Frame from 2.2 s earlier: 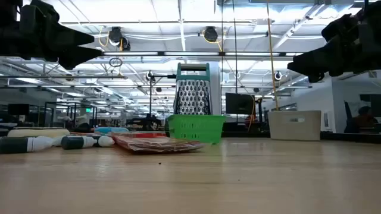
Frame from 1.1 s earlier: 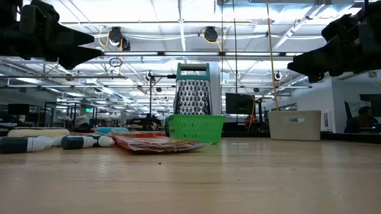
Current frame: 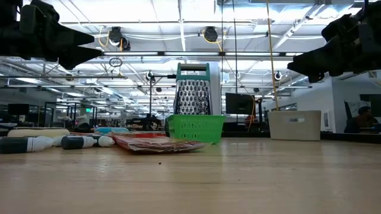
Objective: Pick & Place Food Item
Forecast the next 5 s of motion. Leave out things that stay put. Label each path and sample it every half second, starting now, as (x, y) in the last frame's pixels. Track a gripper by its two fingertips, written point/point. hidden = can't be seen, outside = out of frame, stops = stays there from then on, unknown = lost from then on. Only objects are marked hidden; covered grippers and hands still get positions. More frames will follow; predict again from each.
blue iced toy pastry: (111, 133) (111, 133) (111, 133) (111, 133) (111, 133) (111, 133) (111, 133) (111, 133) (120, 122) (134, 104) (148, 86)
robot's left gripper: (102, 52)/(94, 39) (102, 52)/(94, 39) (102, 51)/(95, 39) (101, 44)/(96, 27) (99, 64)/(103, 47) (104, 91)/(114, 82) (94, 121)/(111, 117) (99, 134)/(116, 130) (104, 136)/(115, 133) (123, 122)/(127, 120) (146, 89)/(147, 87)
robot's right gripper: (294, 63)/(288, 69) (294, 63)/(288, 69) (294, 63)/(288, 69) (294, 63)/(288, 69) (295, 64)/(288, 69) (292, 44)/(287, 52) stops

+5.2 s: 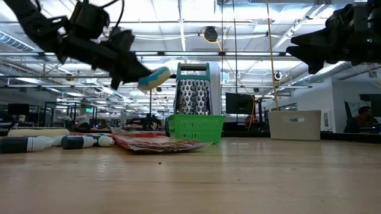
blue iced toy pastry: (154, 78) (179, 93) (189, 106) (189, 111) (192, 117) (193, 127) stops
robot's left gripper: (155, 77)/(157, 74) (182, 85)/(184, 83) (188, 107)/(190, 106) (187, 109)/(189, 107) (184, 110)/(190, 107) (180, 99)/(186, 96) (142, 79)/(145, 74) (82, 102)/(85, 98) (37, 127)/(43, 124) (31, 138)/(37, 136) (36, 139)/(39, 137)

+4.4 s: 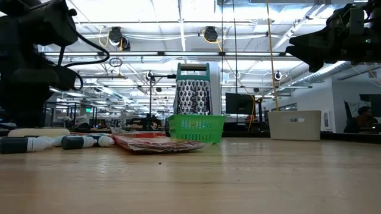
chocolate iced donut: (39, 134) (39, 134) (39, 134) (92, 98) (145, 61) (171, 70) (188, 88) (196, 103) (193, 114) (194, 116) (195, 118)
robot's left gripper: (27, 136)/(33, 135) (36, 140)/(39, 137) (39, 136)/(39, 135) (92, 91)/(92, 90) (149, 51)/(150, 50) (175, 69)/(177, 70) (183, 91)/(184, 91) (193, 104)/(195, 105) (187, 111)/(189, 111) (188, 113)/(190, 113) (187, 113)/(193, 114)
robot's right gripper: (290, 43)/(285, 51) (289, 44)/(285, 51) (289, 44)/(285, 51) (289, 44)/(285, 52) (287, 48)/(283, 55) (277, 59)/(275, 66) (268, 65)/(268, 71) stops

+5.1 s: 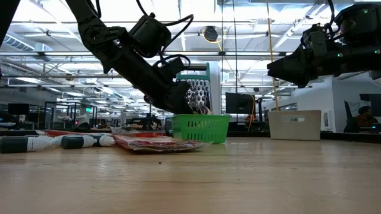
dark bottle with white cap: (25, 144) (25, 144) (25, 144) (25, 144) (25, 144) (25, 144) (25, 144) (25, 144) (25, 144) (25, 144) (34, 144)
robot's left gripper: (187, 113)/(193, 114) (186, 108)/(194, 109) (184, 111)/(191, 113) (185, 113)/(193, 114) (178, 96)/(186, 97) (152, 67)/(157, 61) (104, 58)/(97, 27) outside outside outside outside
robot's right gripper: (267, 68)/(267, 74) (267, 68)/(267, 74) (267, 68)/(267, 74) (267, 68)/(267, 74) (267, 69)/(267, 75) (267, 68)/(267, 74) (267, 68)/(267, 74) (267, 67)/(267, 74) (267, 54)/(267, 62) stops

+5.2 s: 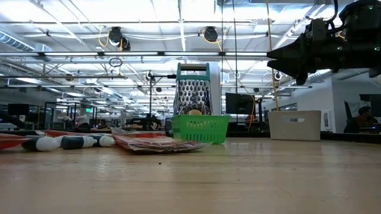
white iced donut with drizzle: hidden (9, 68) (105, 41) (172, 55) (184, 55) (186, 55) (187, 56) (188, 59) (193, 80) (201, 97) (199, 105)
robot's left gripper: outside outside (113, 45)/(114, 43) (171, 49)/(172, 49) (177, 55)/(178, 55) (177, 54)/(178, 54) (178, 54)/(179, 53) (176, 47)/(182, 38) (159, 14)/outside (155, 31)/(158, 16) (155, 33)/(159, 19)
robot's right gripper: (267, 56)/(267, 64) (268, 52)/(266, 61) (273, 37)/(267, 48) (237, 45)/(237, 57) (200, 42)/(205, 58) (194, 47)/(197, 59) (195, 50)/(196, 54) (195, 50)/(195, 53) (200, 77)/(201, 78) (209, 91)/(209, 91) (204, 101)/(204, 101)

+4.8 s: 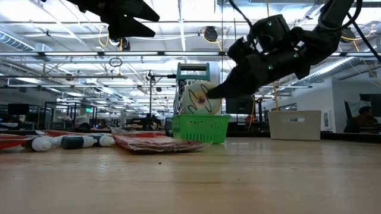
white iced donut with drizzle: (201, 100) (196, 113) (198, 118) stops
red snack packet with yellow picture: (77, 134) (77, 134) (77, 134) (77, 134) (77, 134) (77, 134) (77, 134) (78, 135) (78, 135) (84, 134) (101, 117)
robot's left gripper: (155, 33)/(159, 19) (155, 34)/(159, 20) (155, 34)/(158, 20) (155, 34)/(158, 20) (154, 35)/(159, 20) (140, 59)/(145, 47) (61, 102)/(77, 102) (32, 114)/(55, 115) (38, 146)/(63, 141) (55, 138)/(62, 136) (66, 112)/(67, 112)
robot's right gripper: (208, 95)/(208, 96) (203, 107)/(203, 108) (203, 107)/(203, 109) (202, 100)/(203, 103) (211, 75)/(214, 75) (245, 36)/(243, 43) (253, 48)/(251, 54) (255, 53)/(252, 59) stops

